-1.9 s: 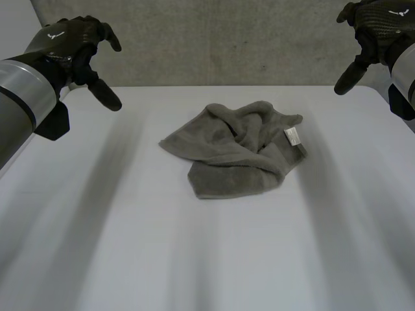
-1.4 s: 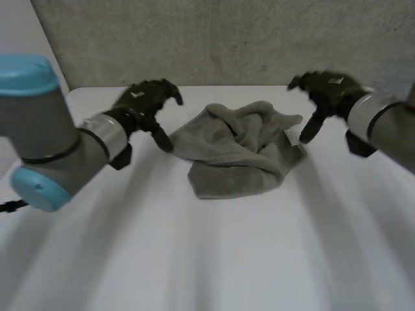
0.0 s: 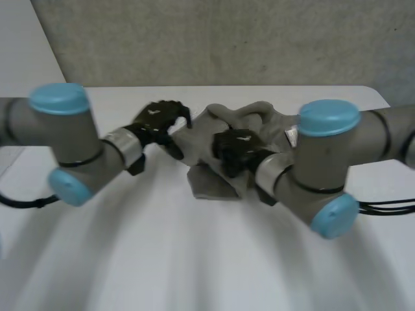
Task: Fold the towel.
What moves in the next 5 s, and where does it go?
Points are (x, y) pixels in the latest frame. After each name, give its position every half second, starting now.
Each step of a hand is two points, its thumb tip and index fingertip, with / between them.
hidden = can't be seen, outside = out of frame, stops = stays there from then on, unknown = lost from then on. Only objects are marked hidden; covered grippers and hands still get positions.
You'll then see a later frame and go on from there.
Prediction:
grey towel: (236, 149) (200, 166) (187, 175) (188, 175) (188, 175) (188, 175) (189, 174) (189, 174) (193, 171) (203, 165) (213, 159)
left robot hand: (180, 157)/(189, 127) (112, 151)/(114, 113) (127, 175)/(135, 135) (163, 209)/(183, 171) (167, 213)/(184, 178) (170, 213)/(183, 183) (165, 202)/(176, 179) (159, 191)/(168, 175) (155, 176)/(162, 164) (154, 156)/(159, 143) (152, 136)/(156, 123)
right robot hand: (230, 174)/(216, 155) (148, 220)/(127, 190) (206, 203)/(185, 164) (268, 177)/(251, 140) (272, 185)/(255, 147) (274, 191)/(257, 155) (270, 189)/(254, 161) (267, 187)/(251, 166) (267, 172)/(251, 157) (270, 139)/(256, 123) (273, 105)/(261, 90)

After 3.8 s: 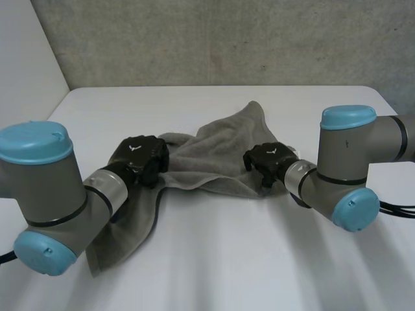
grey towel: (189, 174) (199, 168) (209, 162) (219, 155) (204, 155) (189, 154) (189, 156) (189, 157) (189, 157) (189, 156) (190, 148)
left robot hand: (156, 184)/(163, 172) (154, 164)/(160, 152) (153, 144)/(157, 131) (151, 124)/(154, 110) (152, 153)/(159, 133) (153, 181)/(164, 155) (152, 212)/(162, 180) (154, 239)/(162, 203) (153, 234)/(157, 209) (142, 221)/(142, 208) (116, 180)/(109, 170)
right robot hand: (265, 186)/(249, 170) (268, 152)/(254, 137) (272, 119)/(259, 104) (275, 85)/(264, 71) (270, 126)/(259, 112) (266, 168)/(254, 154) (269, 171)/(258, 156) (272, 175)/(262, 159) (273, 177)/(263, 160) (274, 176)/(265, 160) (282, 157)/(272, 142)

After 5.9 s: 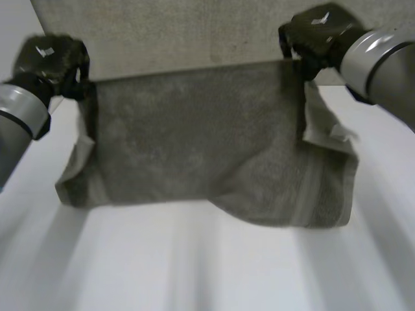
grey towel: (211, 143) (199, 99) (203, 115) (208, 137) (209, 140) (210, 133) (212, 135) (215, 159) (220, 161) (218, 155) (217, 158)
left robot hand: (90, 91)/(84, 80) (91, 72)/(84, 63) (111, 125)/(107, 114) (120, 164)/(118, 152) (119, 176)/(119, 165) (102, 156)/(101, 146) (86, 142)/(86, 132) (86, 144)/(90, 131) (104, 137)/(109, 126) (114, 134)/(119, 118) (117, 139)/(126, 102)
right robot hand: (303, 75)/(287, 59) (302, 68)/(291, 53) (291, 130)/(280, 117) (298, 168)/(287, 155) (313, 179)/(303, 164) (326, 161)/(317, 146) (341, 154)/(331, 138) (348, 163)/(333, 147) (332, 136)/(319, 124) (316, 123)/(306, 109) (318, 119)/(304, 91)

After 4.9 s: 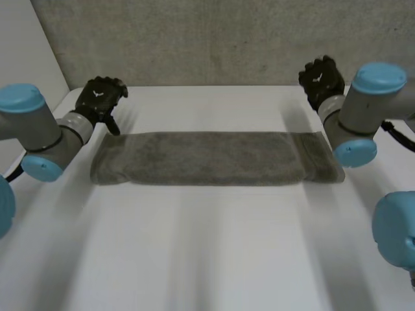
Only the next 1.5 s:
grey towel: (217, 158) (217, 158) (222, 159) (243, 162)
left robot hand: (117, 133)/(126, 97) (115, 160)/(124, 121) (117, 174)/(124, 133) (118, 175)/(124, 133)
right robot hand: (314, 107)/(302, 83) (331, 163)/(312, 125) (341, 184)/(330, 162) (374, 169)/(366, 156)

